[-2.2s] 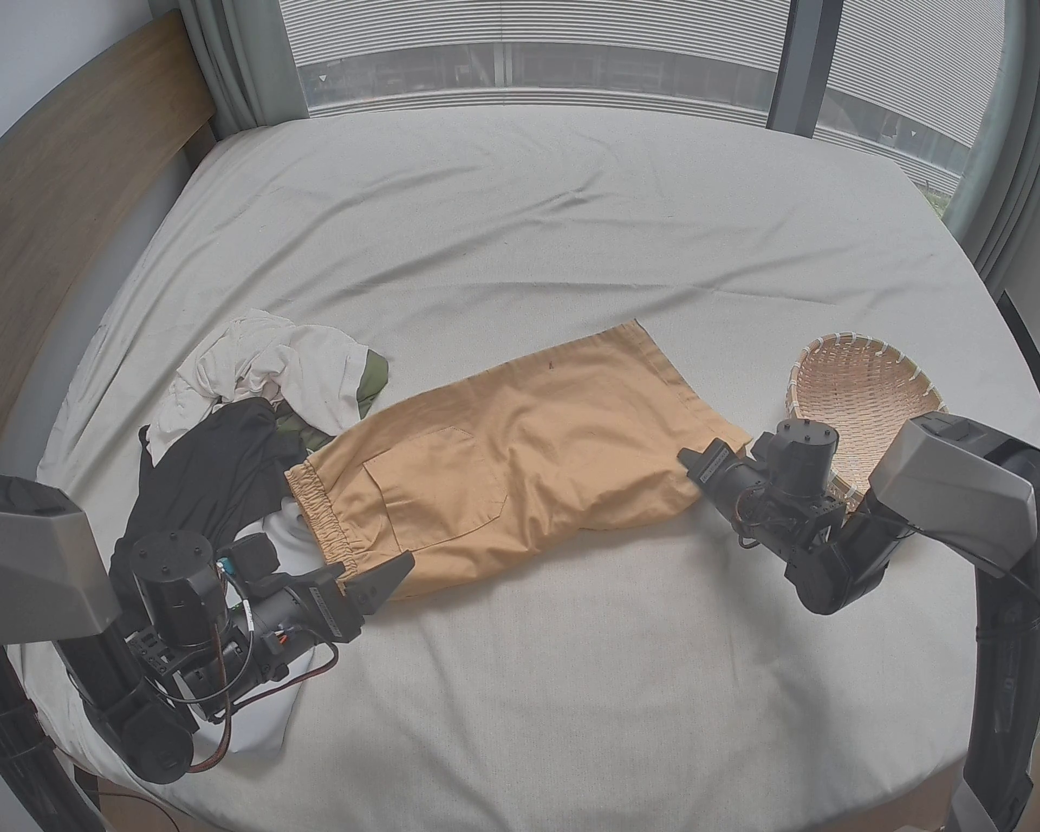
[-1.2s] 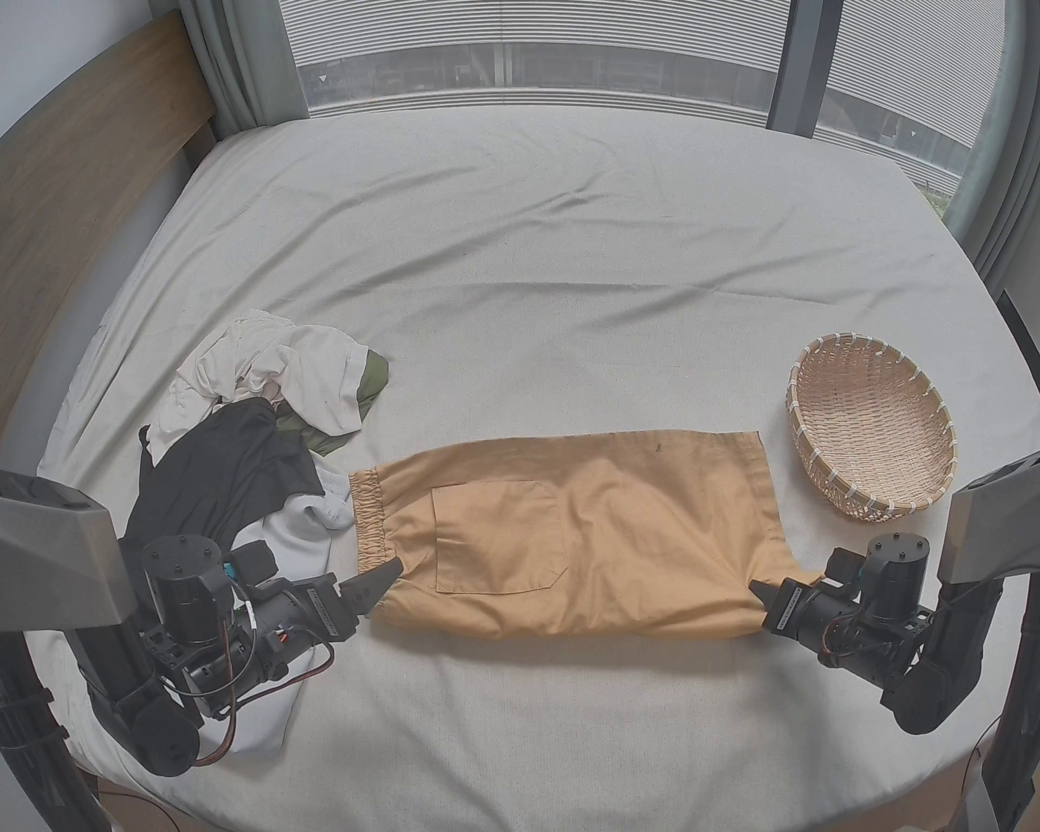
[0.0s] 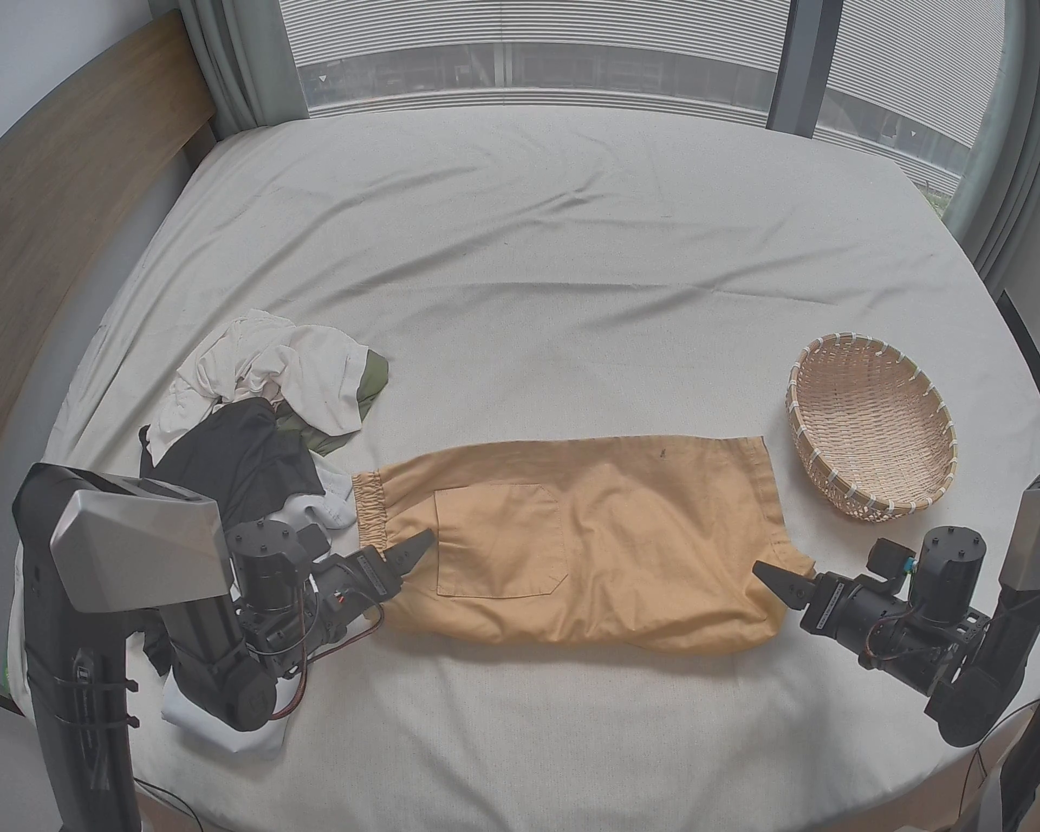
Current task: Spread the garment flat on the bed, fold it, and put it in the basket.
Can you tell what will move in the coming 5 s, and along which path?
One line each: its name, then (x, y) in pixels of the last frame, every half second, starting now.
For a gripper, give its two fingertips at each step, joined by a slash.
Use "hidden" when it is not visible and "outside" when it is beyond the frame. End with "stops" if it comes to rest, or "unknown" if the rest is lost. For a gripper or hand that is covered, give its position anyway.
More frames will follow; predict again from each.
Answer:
tan shorts: (579, 544) (579, 544) (537, 553) (535, 556) (584, 547) (619, 548) (631, 557) (635, 564) stops
robot's left gripper: (379, 558)/(433, 534) (400, 546)/(407, 542) (337, 547)/(343, 544) (358, 538)/(364, 535) (491, 472)/(498, 469) (590, 504)/(598, 502) (629, 530)/(637, 529) (604, 515)/(674, 507) (510, 553)/(581, 550) (385, 570)/(451, 565) (309, 590)/(375, 599)
robot's right gripper: (761, 560)/(811, 575) (761, 559)/(811, 574) (760, 558)/(810, 573) (759, 559)/(809, 575) (757, 557)/(805, 575) (754, 545)/(801, 566) (752, 545)/(798, 566) (753, 547)/(799, 569) (748, 577)/(796, 598) (734, 604)/(781, 625) (729, 607)/(777, 628)

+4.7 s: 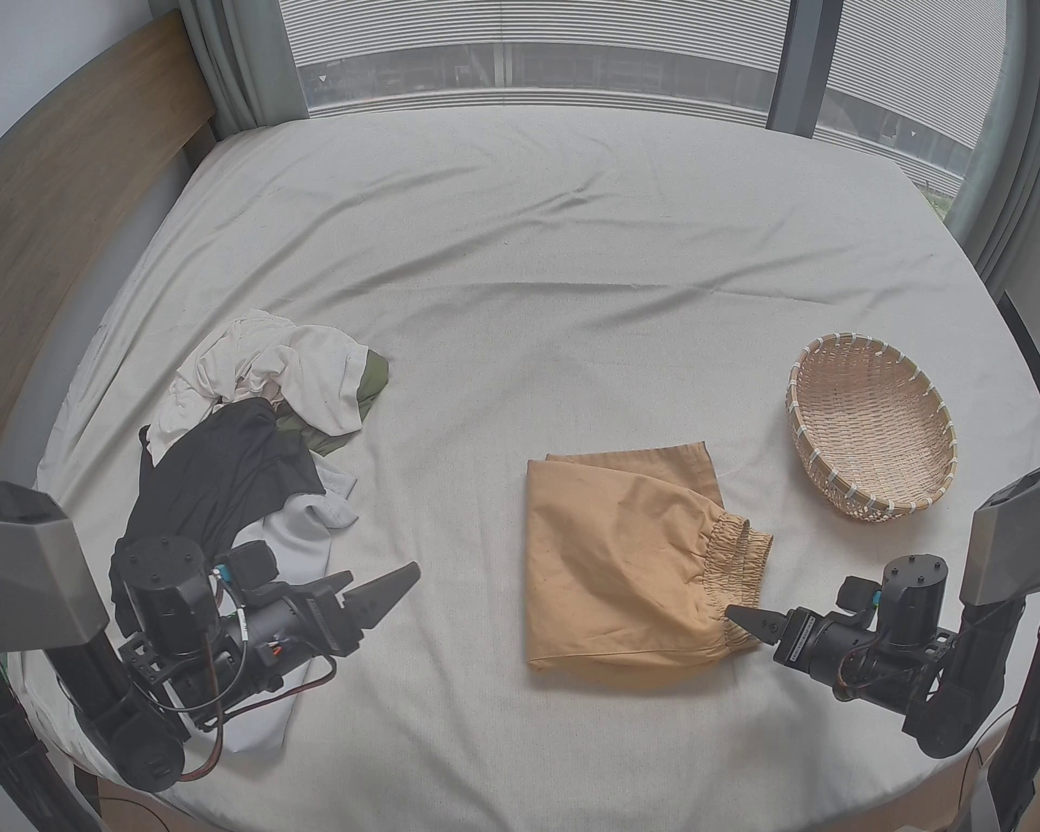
tan shorts: (635, 566) (635, 566) (635, 566) (631, 562) (623, 548) (632, 466) (722, 363) (816, 327) (871, 332) (870, 358) (863, 389)
robot's left gripper: (344, 573)/(408, 570) (304, 597)/(369, 607) (301, 597)/(367, 607) (298, 594)/(364, 604) (298, 591)/(367, 608) (304, 594)/(374, 612) stops
robot's right gripper: (731, 607)/(779, 627) (725, 608)/(773, 629) (686, 603)/(737, 622) (690, 598)/(703, 603) (643, 557)/(656, 556) (643, 409)/(655, 412) (755, 303)/(768, 309) (861, 278)/(873, 284) (892, 297)/(903, 304) (907, 318)/(923, 328) (885, 359)/(932, 376)

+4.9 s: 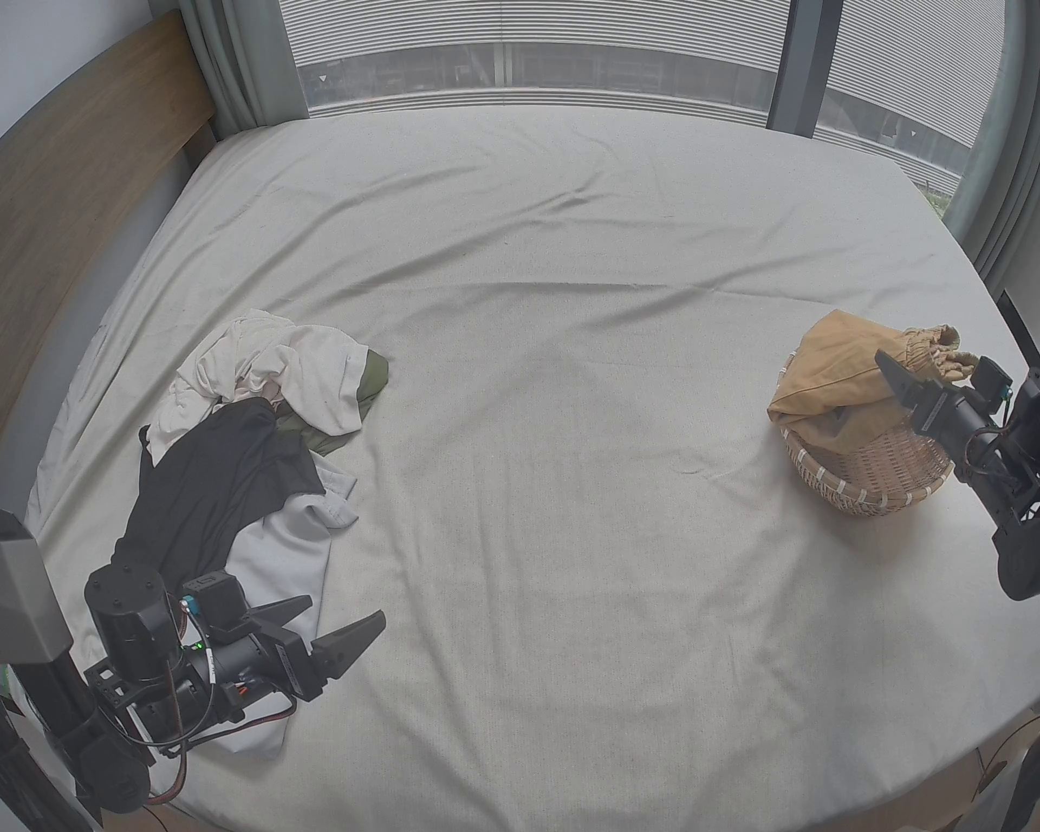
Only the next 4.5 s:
tan shorts: (861, 382) (868, 416) (859, 418) stops
robot's left gripper: (310, 598)/(381, 617) (314, 598)/(385, 618) (303, 573)/(375, 597) (266, 590)/(332, 640) (162, 672)/(212, 741) (121, 721)/(172, 787) (63, 693)/(130, 745) (37, 691)/(105, 724) (43, 695)/(114, 733) (43, 695)/(115, 734)
robot's right gripper: (884, 354)/(931, 371) (881, 382)/(930, 395) (810, 464)/(861, 446) (841, 587)/(883, 536) (935, 666)/(968, 609) (957, 719)/(997, 666) (989, 686)/outside (1001, 674)/outside (999, 676)/outside (996, 678)/outside

